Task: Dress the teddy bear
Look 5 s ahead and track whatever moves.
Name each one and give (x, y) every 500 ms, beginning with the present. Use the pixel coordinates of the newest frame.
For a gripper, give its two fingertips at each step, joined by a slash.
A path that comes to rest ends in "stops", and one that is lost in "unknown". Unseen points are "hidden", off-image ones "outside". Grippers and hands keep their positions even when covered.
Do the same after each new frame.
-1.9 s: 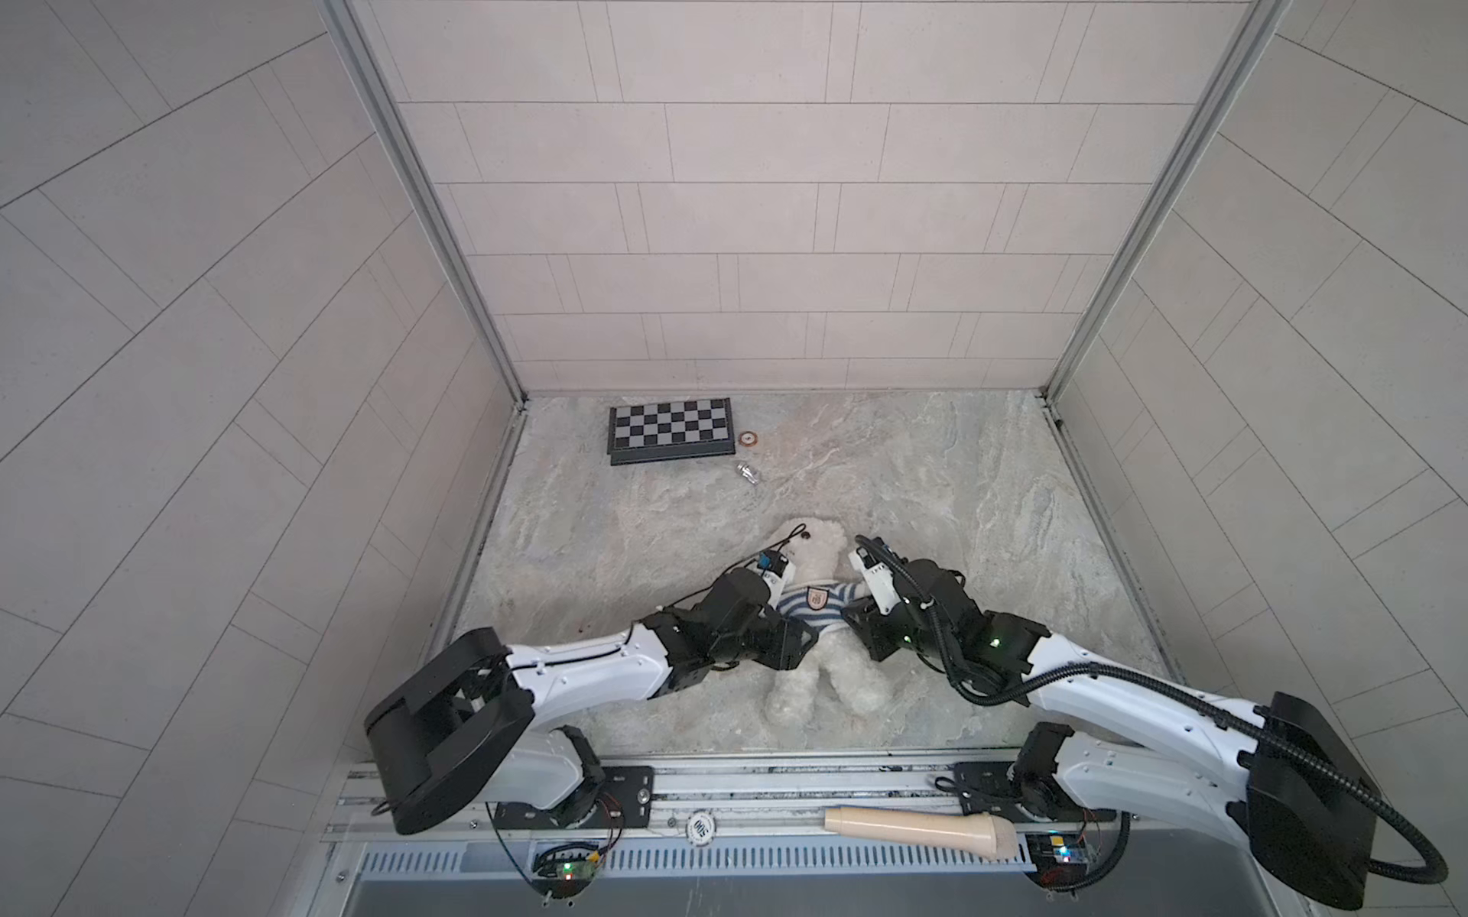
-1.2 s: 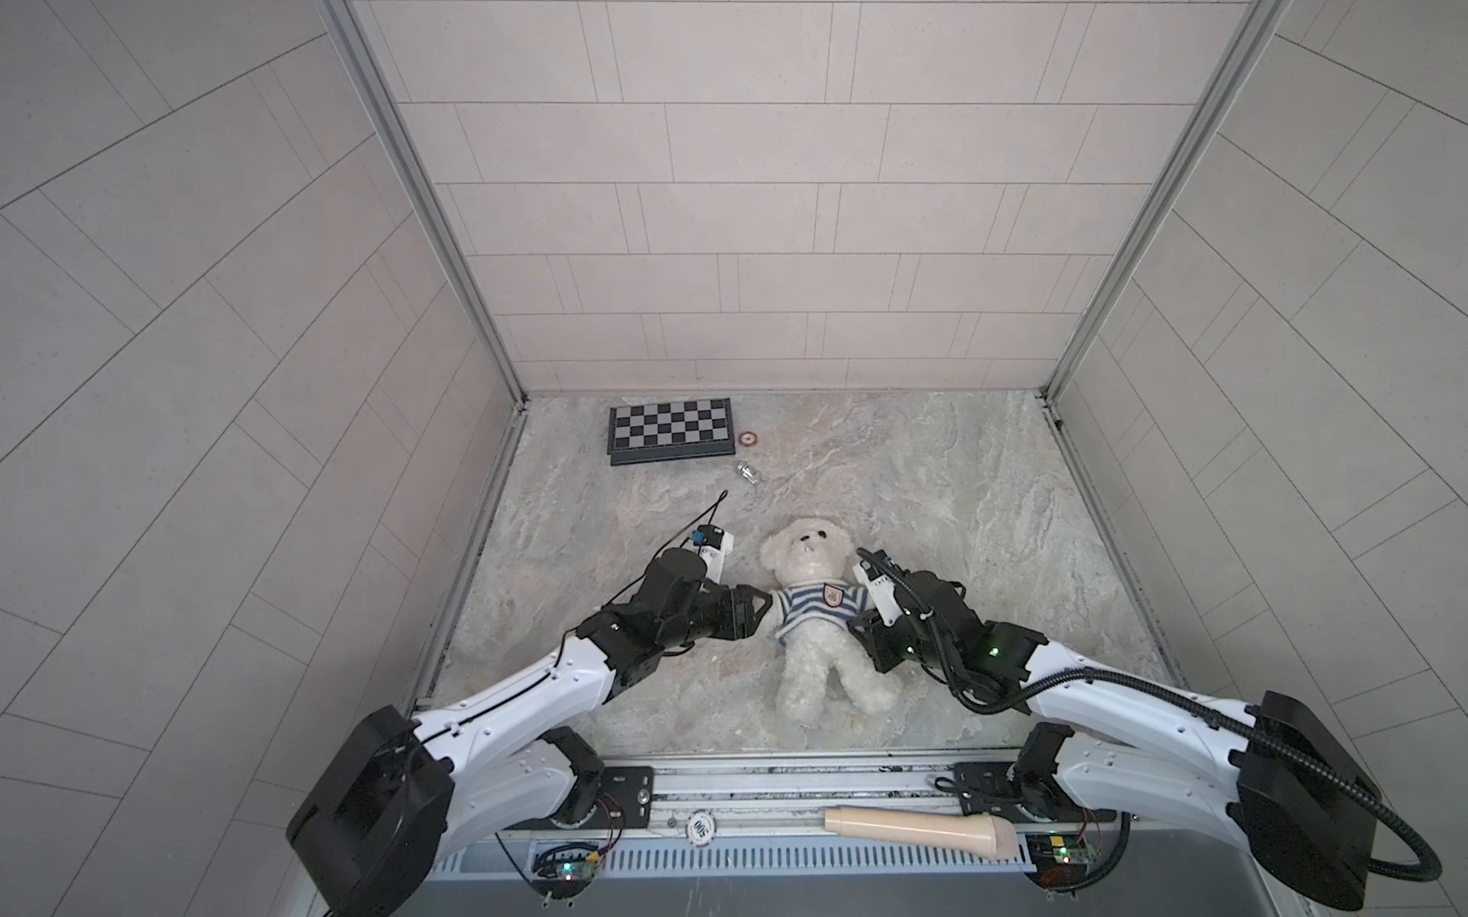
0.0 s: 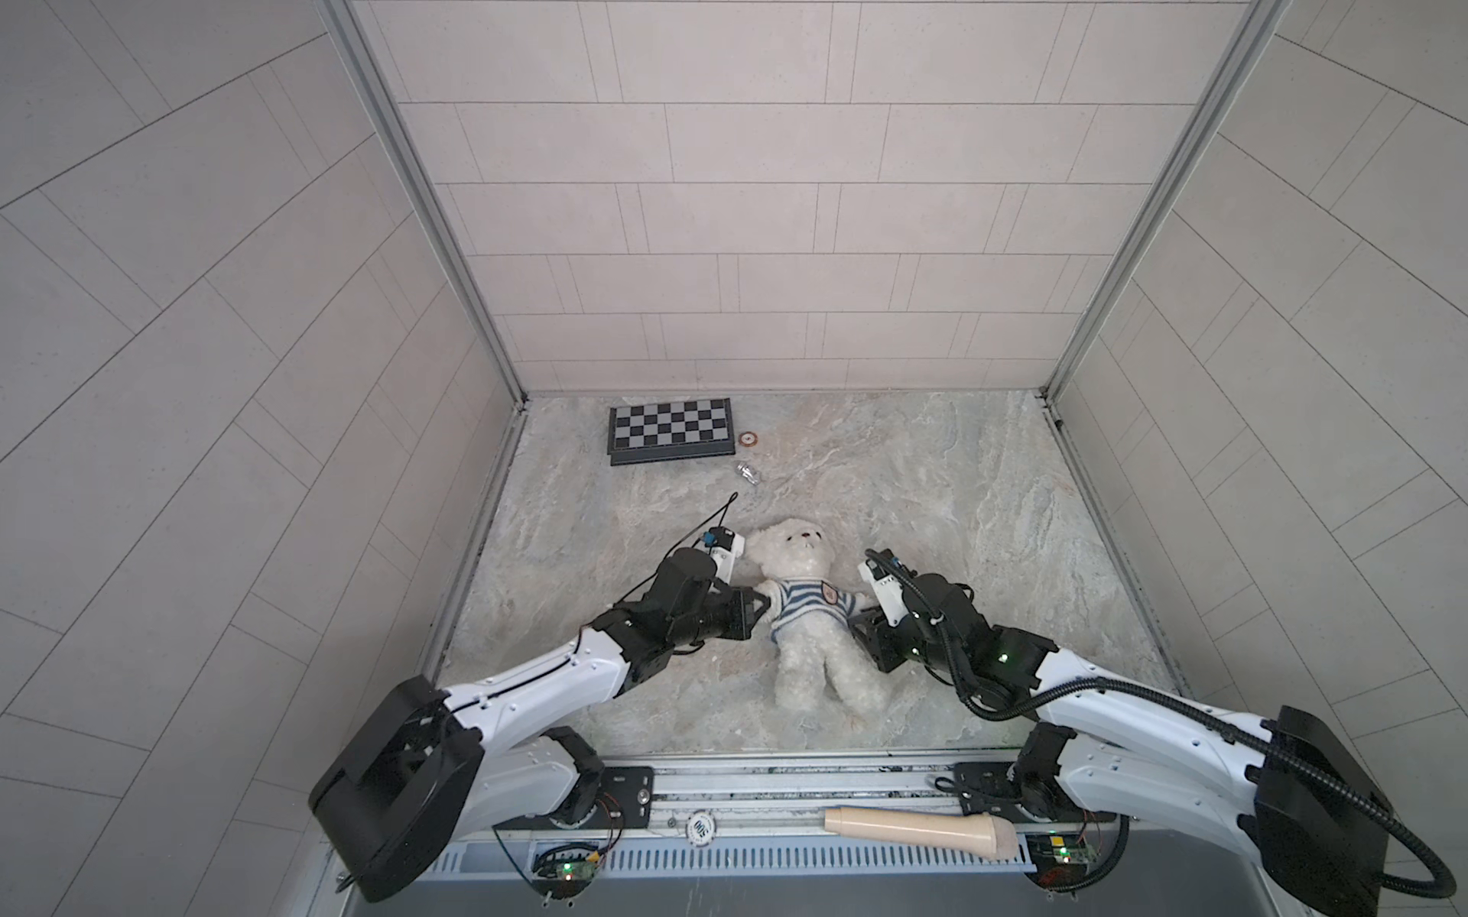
white teddy bear: (810, 614) (741, 578) (672, 554) (737, 581) (767, 602) (784, 617) (790, 617) (791, 618) (789, 621) stops
blue and white striped shirt: (810, 605) (741, 573) hidden hidden hidden hidden (794, 610) (796, 613) (795, 619) stops
left gripper: (771, 605)/(768, 596) (732, 589)/(727, 578) (702, 548)/(697, 535) (788, 581)/(786, 568) (818, 612)/(818, 598) (820, 631)/(823, 618) (788, 619)/(790, 608) (784, 631)/(787, 619) (782, 643)/(786, 631) (778, 648)/(783, 636) (772, 654)/(777, 643)
right gripper: (851, 621)/(862, 608) (853, 612)/(876, 596) (862, 608)/(887, 592) (895, 589)/(920, 578) (904, 590)/(929, 582) (895, 603)/(920, 594) (848, 634)/(873, 613) (834, 637)/(858, 617) stops

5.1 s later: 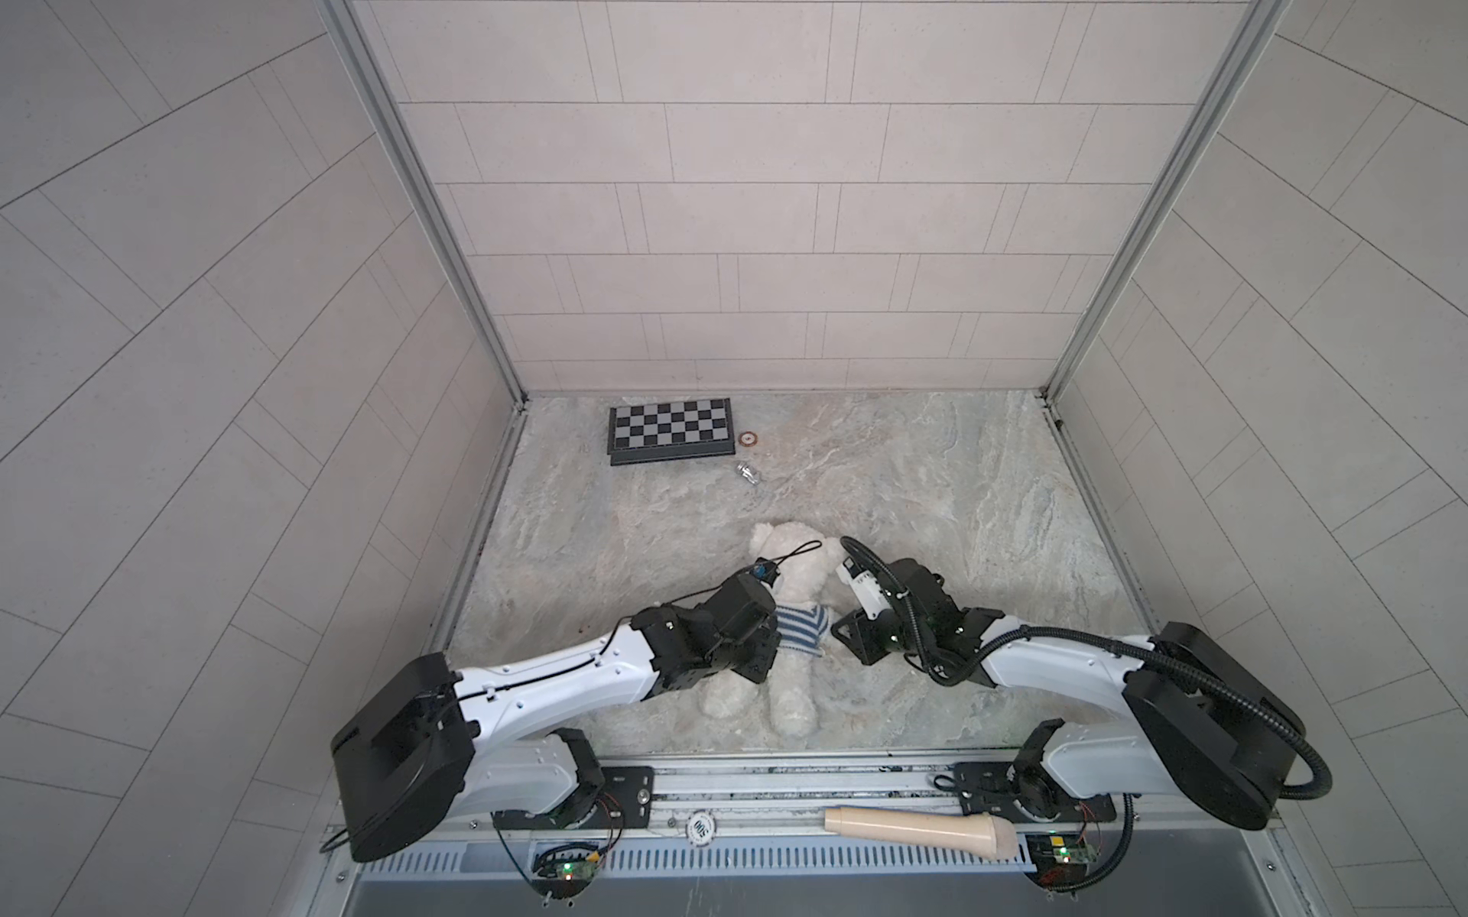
white teddy bear: (780, 626) (778, 626) (775, 625) (773, 624) (775, 624) (783, 621) (784, 619) (791, 614) (791, 614) (784, 603) (718, 578)
blue and white striped shirt: (787, 626) (782, 621) (779, 620) (775, 619) (778, 619) (787, 616) (789, 614) (796, 608) (798, 608) (787, 591) (720, 566)
left gripper: (771, 656)/(775, 644) (766, 658)/(773, 644) (755, 630)/(751, 608) (743, 603)/(729, 571) (739, 587)/(711, 562) (760, 591)/(728, 571) (764, 589)/(729, 571) (766, 591)/(741, 575) (768, 589)/(748, 580) (757, 575)/(748, 566) (700, 566)/(695, 555)
right gripper: (830, 628)/(849, 612) (837, 624)/(860, 608) (814, 624)/(833, 608) (791, 624)/(805, 608) (810, 633)/(821, 617) (822, 632)/(834, 616) (826, 630)/(837, 614) (830, 628)/(842, 612) (833, 628)/(842, 612) (826, 628)/(846, 612) (846, 610)/(872, 589)

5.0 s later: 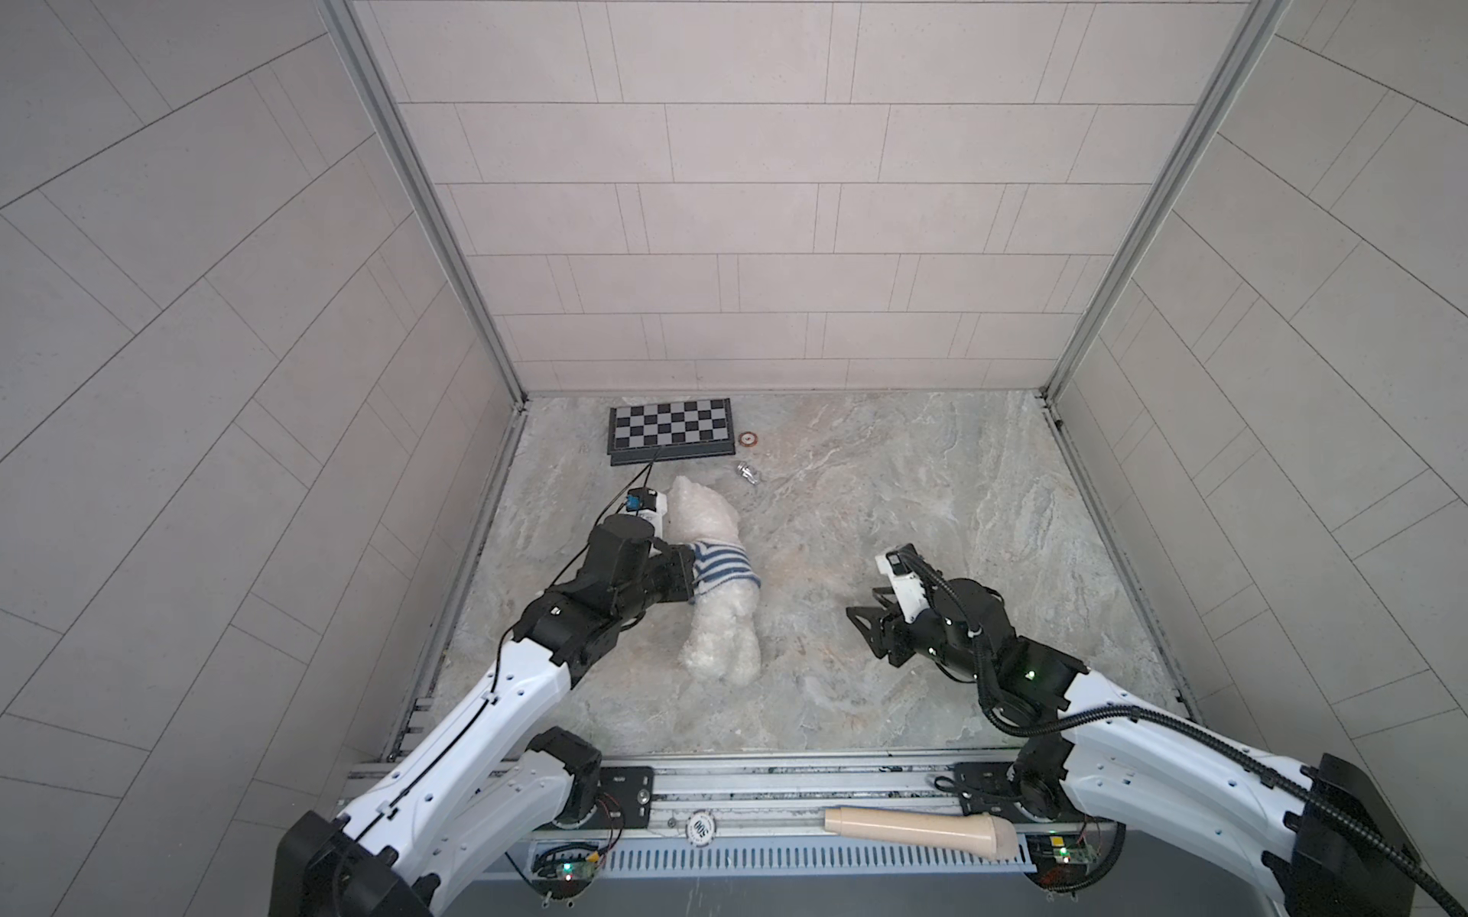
white teddy bear: (718, 578) (722, 582) (756, 577) (786, 573) (794, 573) (798, 575) stops
blue and white striped shirt: (720, 566) (725, 569) hidden hidden hidden (805, 571) stops
left gripper: (700, 566)/(695, 555) (716, 576)/(713, 563) (774, 578)/(772, 564) (825, 581)/(822, 567) (842, 585)/(840, 571) (826, 571)/(821, 557) (807, 578)/(806, 563) (816, 599)/(818, 576) (780, 583)/(763, 562) (679, 518)/(590, 541) (628, 534)/(553, 548)
right gripper: (846, 610)/(872, 589) (864, 602)/(893, 583) (885, 596)/(915, 581) (904, 591)/(934, 582) (904, 589)/(936, 582) (901, 585)/(936, 578) (902, 582)/(939, 578) (905, 579)/(942, 578) (920, 562)/(959, 570) (954, 530)/(1002, 546) (966, 523)/(1012, 536)

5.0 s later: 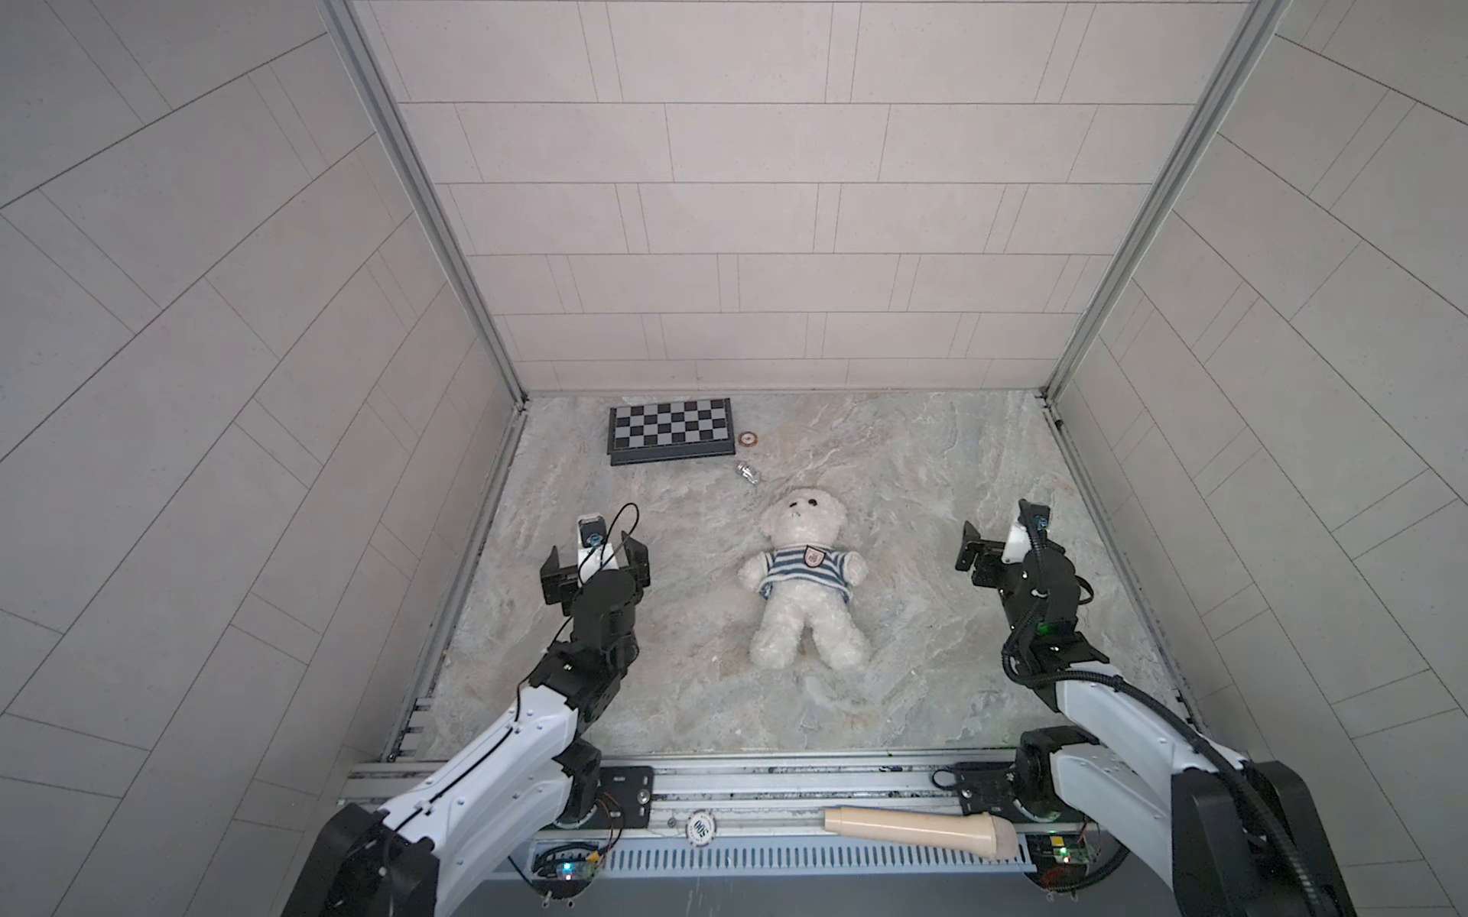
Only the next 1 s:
left gripper: (628, 534)/(553, 548) (628, 518)/(556, 532) (627, 502)/(558, 515)

